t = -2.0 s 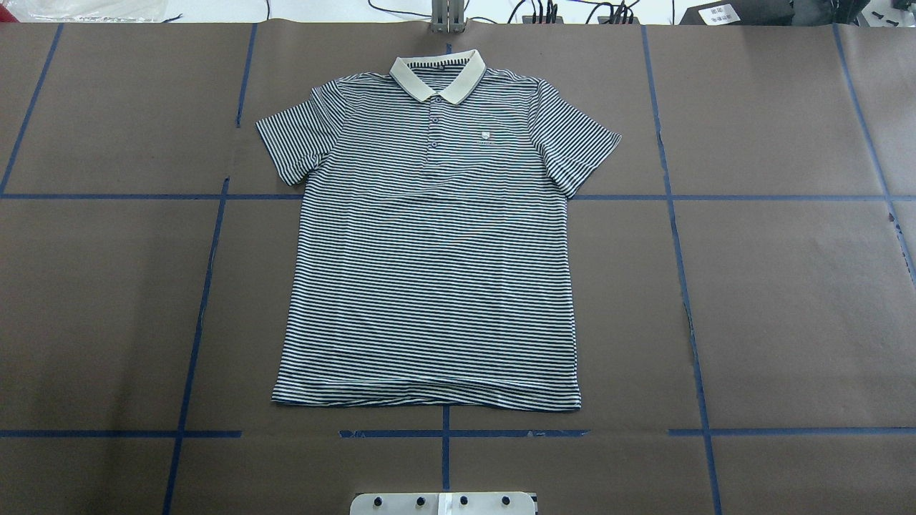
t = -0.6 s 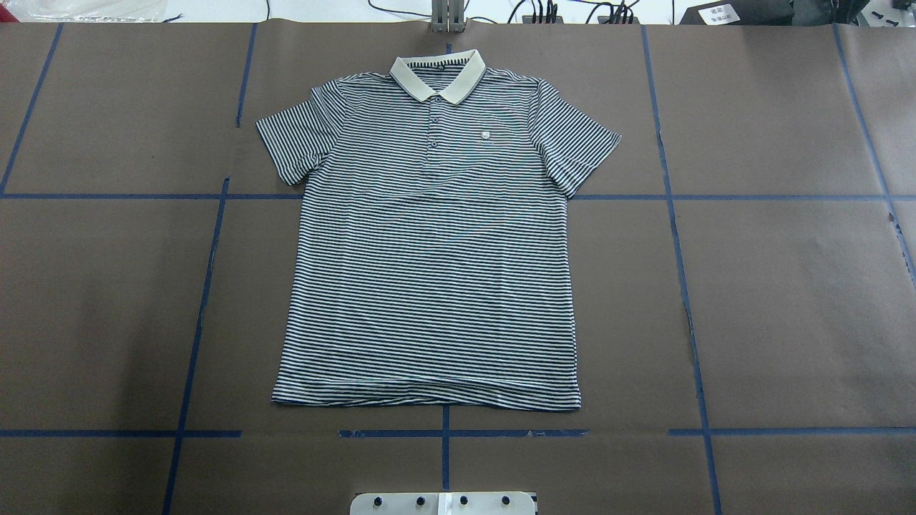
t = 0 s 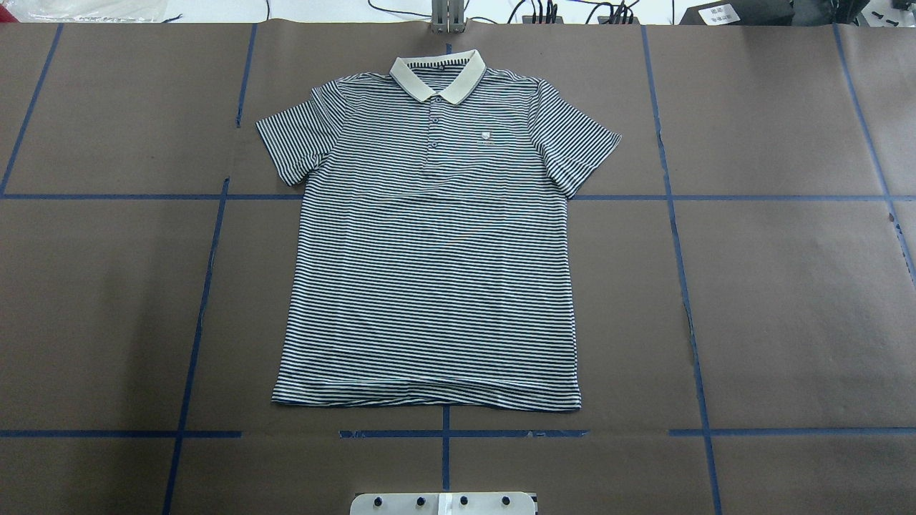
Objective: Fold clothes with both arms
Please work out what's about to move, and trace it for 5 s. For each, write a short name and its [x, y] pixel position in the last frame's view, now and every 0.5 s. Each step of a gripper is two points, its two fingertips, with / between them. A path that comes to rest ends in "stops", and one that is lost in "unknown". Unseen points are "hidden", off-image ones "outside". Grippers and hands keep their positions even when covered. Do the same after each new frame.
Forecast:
robot's right gripper: outside [726, 56]/[779, 56] [622, 86]/[665, 88] [606, 119]/[637, 119] [602, 131]/[630, 130] [604, 134]/[629, 133] [607, 133]/[622, 133] [596, 121]/[597, 121] [547, 109]/[547, 109] [517, 117]/[518, 117] [511, 117]/[511, 117]

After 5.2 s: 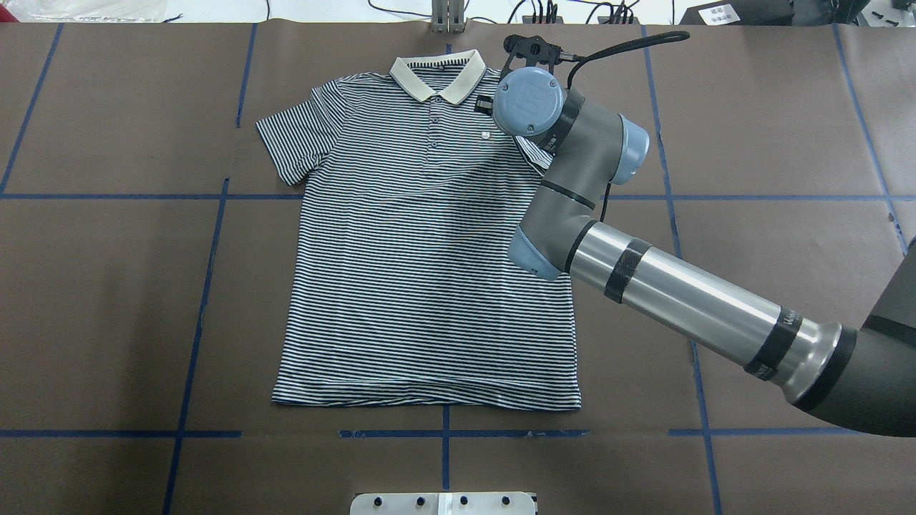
robot's left gripper: outside outside outside outside [42, 56]/[85, 74] [177, 85]/[209, 84] [232, 99]/[262, 96] [248, 106]/[275, 105] [251, 113]/[276, 113] [252, 116]/[277, 117] [254, 121]/[278, 122]
robot's right gripper: [509, 114]/[510, 114] [496, 104]/[508, 108] [495, 74]/[545, 78] [532, 44]/[587, 44] [674, 16]/[729, 9] [790, 15]/[841, 4] [802, 24]/[853, 12] stops

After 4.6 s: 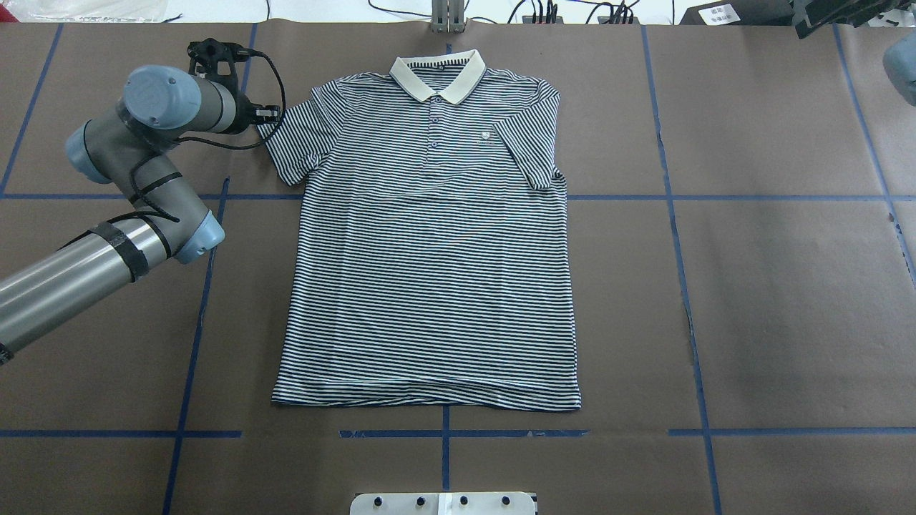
robot's left gripper: [253, 118]/[278, 119] [255, 121]/[278, 122] [270, 119]/[270, 119] [288, 104]/[289, 104] [340, 101]/[341, 101] [362, 114]/[363, 114] [364, 116]/[370, 115] [357, 110]/[397, 111] [319, 136]/[373, 141] [282, 211]/[338, 217] [271, 299]/[314, 300]
robot's right gripper: [803, 27]/[854, 16] [804, 29]/[854, 18] [804, 29]/[854, 18] [804, 29]/[855, 18] [804, 29]/[855, 18] [803, 29]/[854, 19] [799, 32]/[850, 21] [779, 40]/[830, 32] [727, 98]/[780, 99] [627, 221]/[685, 232] [563, 331]/[619, 345]

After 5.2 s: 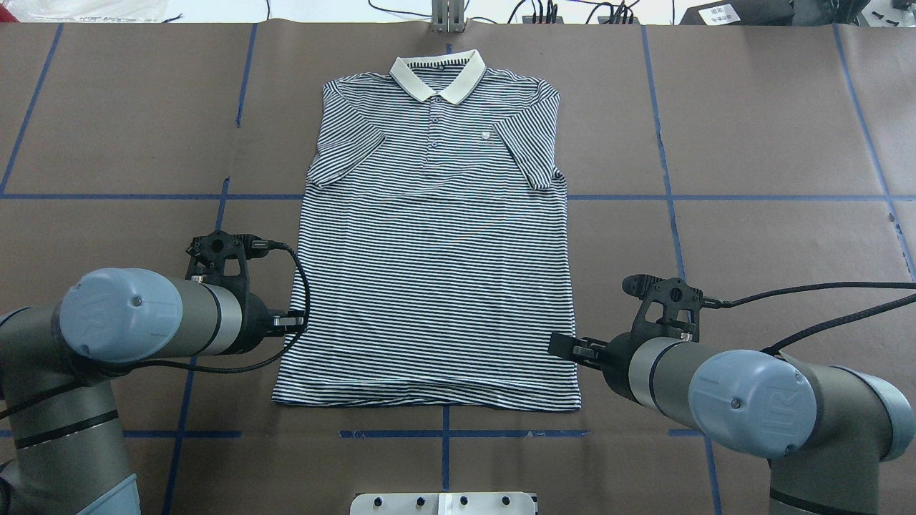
robot's left gripper: [271, 325]/[307, 324] [264, 361]/[290, 360] [266, 381]/[292, 380] [269, 390]/[295, 390] [271, 391]/[296, 392] [275, 402]/[300, 402] [292, 401]/[294, 401] [291, 395]/[292, 395] stops
robot's right gripper: [561, 342]/[617, 356] [560, 346]/[617, 359] [562, 346]/[620, 359] [562, 346]/[620, 359] [562, 346]/[619, 359] [563, 345]/[620, 358] [561, 345]/[618, 359] [557, 349]/[613, 362] [558, 376]/[601, 390] [560, 400]/[598, 411] [560, 389]/[598, 399]

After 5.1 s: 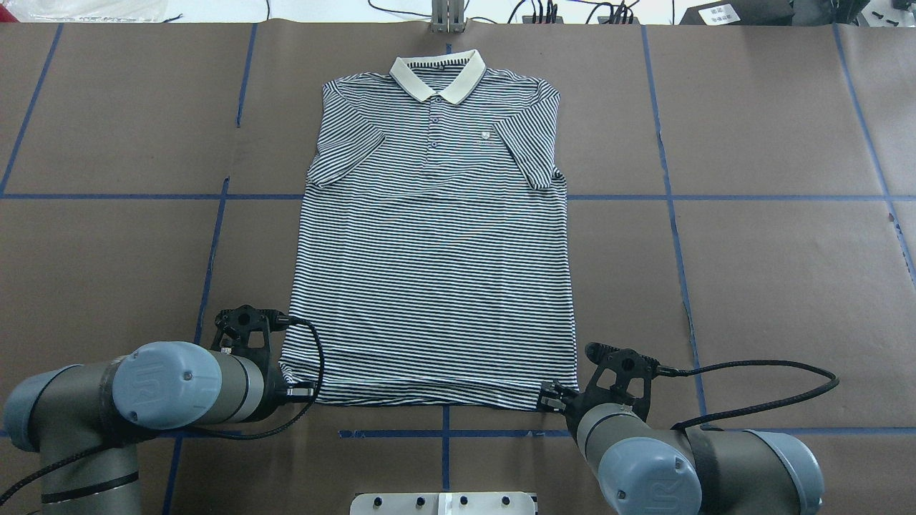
striped polo shirt: [434, 242] [434, 242] [434, 242] [434, 241] [434, 241] [437, 249] [451, 289] [454, 272] [454, 231] [453, 222] [451, 217]
robot's left gripper: [296, 393]/[296, 393] [296, 393]/[297, 393] [298, 392]/[298, 392] [299, 392]/[299, 392] [301, 392]/[302, 392] [303, 389]/[304, 389] [273, 393]/[274, 393] [263, 344]/[264, 344] [275, 227]/[275, 227] [296, 159]/[296, 159] [314, 140]/[315, 140]
robot's right gripper: [558, 387]/[596, 397] [550, 383]/[587, 393] [552, 383]/[583, 391] [559, 383]/[579, 389] [568, 384]/[568, 385] [571, 365]/[572, 365] [644, 379]/[645, 380] [649, 349]/[650, 349] [625, 224]/[626, 224] [600, 147]/[601, 147] [575, 126]/[575, 127]

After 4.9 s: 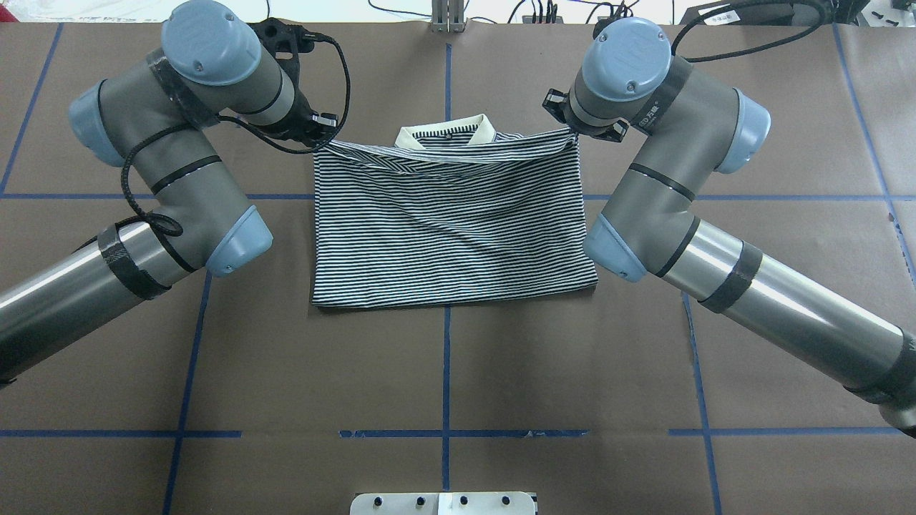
striped polo shirt: [451, 217] [452, 216] [452, 217] [452, 217] [452, 217] [452, 217] [452, 217] [452, 217] [445, 215] [410, 210] [363, 190]
robot's left gripper: [313, 141]/[314, 141] [318, 138]/[319, 138] [313, 139]/[323, 140] [286, 174]/[334, 182] [300, 251]/[342, 252] [305, 273]/[338, 274] [313, 285]/[339, 286] [326, 293]/[331, 293] [312, 280]/[313, 281] [250, 204]/[251, 204] [229, 118]/[229, 118]
robot's right gripper: [576, 127]/[577, 127] [574, 132]/[575, 133] [566, 139]/[575, 141] [561, 125]/[603, 132] [564, 124]/[614, 132] stops

